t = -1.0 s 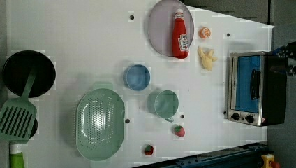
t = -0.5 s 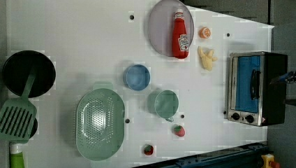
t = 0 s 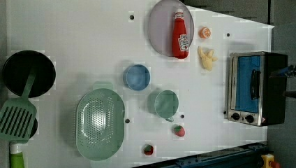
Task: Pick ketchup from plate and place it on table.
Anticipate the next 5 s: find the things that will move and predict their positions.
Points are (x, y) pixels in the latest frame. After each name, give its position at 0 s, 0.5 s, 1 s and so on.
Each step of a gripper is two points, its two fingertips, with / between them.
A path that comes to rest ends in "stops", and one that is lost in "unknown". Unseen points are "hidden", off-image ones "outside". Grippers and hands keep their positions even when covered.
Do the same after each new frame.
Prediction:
red ketchup bottle: (180, 35) (180, 35) (180, 35) (180, 35) (180, 35) (179, 32) (176, 31) (178, 30) (194, 31) (247, 29) (245, 51)
robot gripper: (270, 75)/(283, 94) (237, 69)/(252, 81) (212, 58)/(226, 67) (198, 49)/(209, 52) (184, 45)/(193, 44) (176, 45)/(185, 44) (170, 45)/(179, 44) (172, 44)/(180, 44) (187, 46)/(195, 45) (234, 45)/(246, 45) (232, 68)/(244, 69)

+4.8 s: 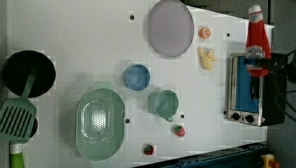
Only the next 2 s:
red ketchup bottle: (258, 43) (227, 62) (199, 80) (196, 81) (193, 81)
robot gripper: (243, 61)/(255, 63) (216, 77)/(227, 79) (193, 91)/(202, 92) (215, 80)/(226, 87) (237, 69)/(249, 81)

